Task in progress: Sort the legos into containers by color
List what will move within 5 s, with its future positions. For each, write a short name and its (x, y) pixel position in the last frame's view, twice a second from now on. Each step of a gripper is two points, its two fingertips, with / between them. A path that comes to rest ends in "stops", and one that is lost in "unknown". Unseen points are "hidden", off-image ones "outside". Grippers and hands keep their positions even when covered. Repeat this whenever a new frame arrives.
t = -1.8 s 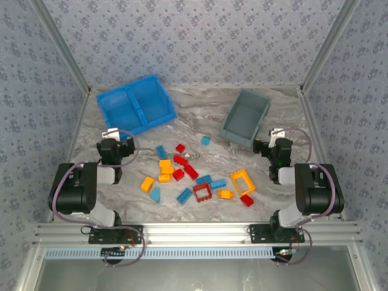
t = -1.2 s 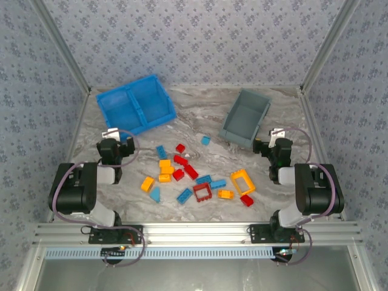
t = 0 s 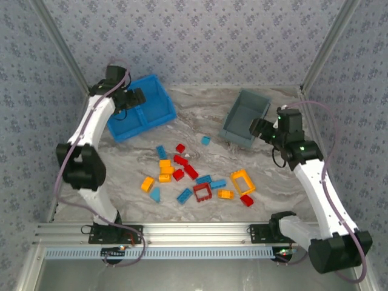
blue two-compartment bin: (136, 108) (149, 108) (161, 109) (173, 109) (175, 110) stops
grey bin: (245, 118) (245, 118) (245, 118) (245, 118) (238, 116) (231, 114) (227, 112) stops
robot's left gripper: (122, 108)/(140, 99) (130, 107)/(142, 104) (141, 110)/(145, 109) (171, 111)/(175, 111) (176, 111)/(180, 111) (175, 115)/(180, 115) (173, 113)/(178, 113) (172, 113)/(179, 113) (166, 115)/(181, 113) (163, 163)/(179, 165) (160, 161)/(177, 161)
robot's right gripper: (255, 125)/(273, 132) (253, 132)/(270, 140) (254, 125)/(268, 132) (256, 120)/(265, 124) (257, 118)/(261, 119) (247, 113)/(250, 113) (238, 107)/(242, 108) (236, 108)/(247, 109) (220, 128)/(235, 128) (204, 149)/(218, 147) (202, 144)/(211, 143)

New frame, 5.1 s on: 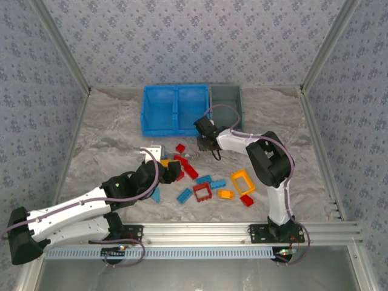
orange curved brick: hidden hidden hidden (147, 184) (147, 184) (147, 184) (150, 168) (159, 137) (162, 129) (164, 124) (164, 124)
robot's left gripper: (160, 161)/(177, 162) (169, 157)/(185, 158) (178, 152)/(194, 154) (168, 163)/(183, 163) (136, 182)/(153, 179) (141, 184)/(154, 183) (144, 184)/(151, 183) (156, 130)/(163, 129) (159, 120)/(166, 119) (158, 124)/(168, 122) (156, 117)/(170, 115)
robot's right gripper: (203, 144)/(210, 143) (217, 137)/(223, 137) (225, 119)/(234, 120) (225, 110)/(237, 111) (195, 166)/(209, 161) (187, 178)/(201, 173) (186, 178)/(200, 174) (186, 150)/(201, 146) (188, 148)/(203, 144) (172, 156)/(186, 149) (197, 168)/(207, 164)

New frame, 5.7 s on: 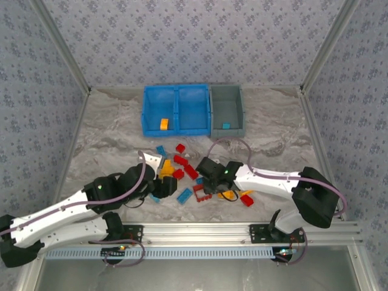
red window frame piece: (202, 192) (200, 177) (197, 161) (194, 144) (191, 128) (190, 123) stops
robot's left gripper: (162, 177)/(176, 181) (161, 177)/(175, 180) (157, 166)/(171, 167) (159, 156)/(174, 157) (163, 155)/(178, 157) (156, 160)/(172, 160) (144, 173)/(160, 170) (152, 179)/(169, 179) (156, 179)/(172, 178) (159, 179)/(168, 179) (156, 134)/(166, 134)
robot's right gripper: (208, 187)/(215, 186) (210, 190)/(212, 189) (206, 152)/(206, 152) (199, 116)/(200, 116) (197, 122)/(199, 122) (196, 112)/(202, 111) (202, 158)/(215, 153) (200, 192)/(213, 185) (195, 191)/(208, 184) (194, 190)/(207, 183) (191, 149)/(206, 146)

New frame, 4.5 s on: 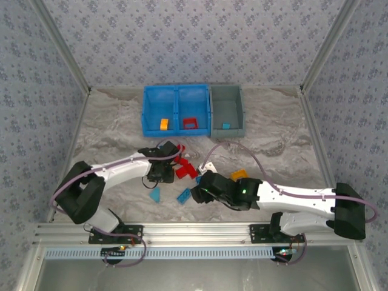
light blue long brick: hidden (218, 184) (218, 184) (218, 184) (218, 184) hidden hidden (228, 135) (227, 129) (226, 120) (225, 119)
robot's left gripper: (158, 177)/(168, 178) (155, 133)/(165, 132) (150, 122)/(160, 121) (149, 119)/(162, 119) (156, 147)/(171, 147) (158, 171)/(171, 171) (161, 171)/(174, 171) (175, 167)/(188, 169) (198, 149)/(212, 151) (198, 151)/(213, 153) (180, 146)/(195, 148)
robot's right gripper: (194, 189)/(207, 182) (190, 147)/(205, 144) (186, 144)/(200, 141) (192, 147)/(207, 144) (206, 180)/(221, 169) (211, 187)/(224, 175) (219, 178)/(227, 172) (224, 158)/(228, 156) (226, 113)/(230, 113) (224, 112)/(231, 113) (222, 108)/(235, 108)

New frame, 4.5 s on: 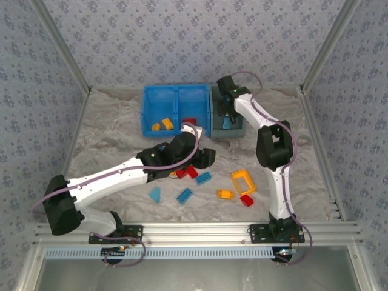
small red square brick: hidden hidden (180, 148) (178, 151) (176, 153) hidden hidden hidden hidden (204, 124) (204, 124)
robot's left gripper: (198, 151)/(212, 154) (179, 146)/(195, 148) (177, 145)/(192, 149) (177, 147)/(186, 149) (172, 150)/(185, 153) (169, 153)/(182, 155) (172, 154)/(180, 155) (187, 134)/(194, 135) (193, 120)/(200, 119) (190, 120)/(201, 119) (199, 145)/(212, 147)
robot's right gripper: (224, 112)/(232, 113) (222, 109)/(235, 109) (214, 166)/(229, 162) (214, 166)/(228, 164) (214, 166)/(228, 164) (212, 169)/(226, 166) (211, 169)/(225, 166) (215, 150)/(230, 148) (213, 140)/(229, 138) (215, 143)/(231, 140) (246, 169)/(259, 171)

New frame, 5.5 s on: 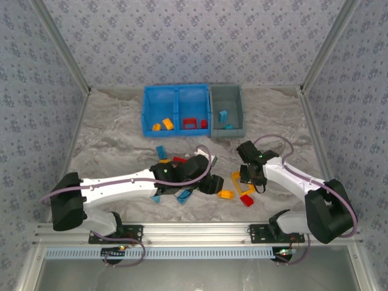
orange door frame piece: (242, 182) (239, 182) (233, 181) (233, 181) (230, 176) (209, 149) (164, 105) (164, 105) (165, 104) (166, 105) (167, 109)
orange rectangular brick: (226, 194) (226, 194) (223, 195) (221, 195) (216, 197) stops
robot's left gripper: (207, 178)/(220, 183) (206, 177)/(219, 180) (209, 181)/(220, 181) (220, 185)/(229, 184) (225, 181)/(225, 181) (191, 140)/(191, 140) (157, 107)/(157, 107) (158, 100)/(158, 100) (155, 106)/(156, 106) (160, 107)/(160, 107) (159, 110)/(164, 109)
robot's right gripper: (246, 179)/(253, 180) (241, 176)/(246, 177) (238, 166)/(244, 168) (248, 169)/(256, 171) (248, 172)/(256, 174) (208, 171)/(216, 166) (174, 151)/(184, 144) (174, 144)/(184, 138) (175, 145)/(186, 139) (176, 144)/(188, 138) (166, 146)/(178, 139)

